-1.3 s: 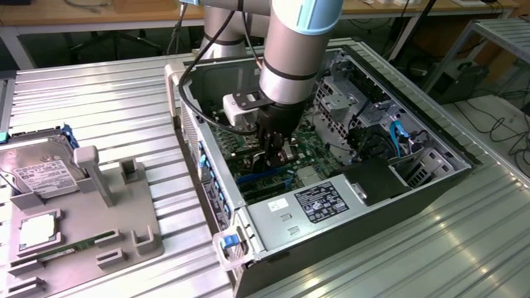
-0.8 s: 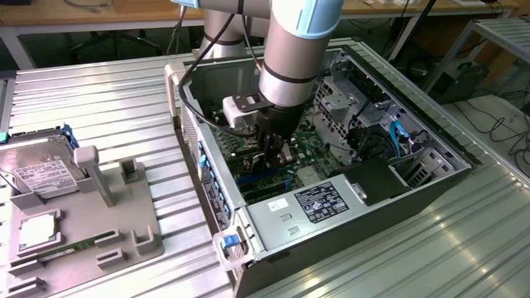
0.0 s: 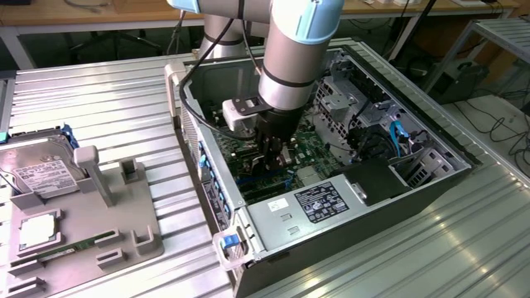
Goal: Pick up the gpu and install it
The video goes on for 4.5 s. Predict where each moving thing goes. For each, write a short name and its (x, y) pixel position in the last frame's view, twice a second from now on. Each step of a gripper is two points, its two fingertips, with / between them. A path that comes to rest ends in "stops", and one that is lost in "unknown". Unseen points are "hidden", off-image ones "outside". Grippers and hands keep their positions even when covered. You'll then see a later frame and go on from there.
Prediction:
gripper: (261, 165)/(265, 172) (261, 165)/(265, 172) (260, 168)/(264, 174) (260, 168)/(263, 174) (259, 166)/(264, 176) (260, 161)/(266, 171) (262, 153)/(268, 163) (264, 149)/(270, 159) (266, 153)/(267, 154) (266, 154)/(267, 154)

